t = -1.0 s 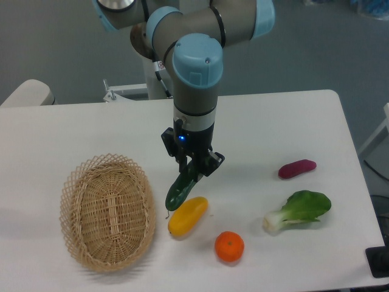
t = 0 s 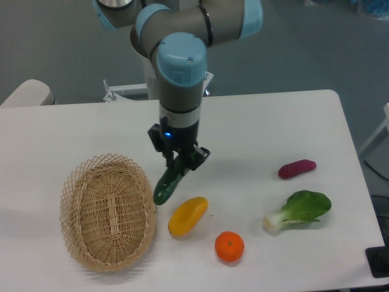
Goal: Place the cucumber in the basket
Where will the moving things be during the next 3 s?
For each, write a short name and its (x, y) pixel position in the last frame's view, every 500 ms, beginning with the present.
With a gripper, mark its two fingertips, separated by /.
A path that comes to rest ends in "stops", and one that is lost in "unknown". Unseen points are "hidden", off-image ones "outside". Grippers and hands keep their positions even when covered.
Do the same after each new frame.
dark green cucumber: (172, 176) (138, 193) (116, 202) (108, 203) (109, 207) (109, 210) (109, 210)
robot gripper: (169, 165)/(185, 172) (132, 182)/(149, 187) (108, 193)/(125, 196) (107, 194)/(125, 199) (131, 187)/(157, 198) (156, 181)/(190, 197) (214, 161)/(247, 182)

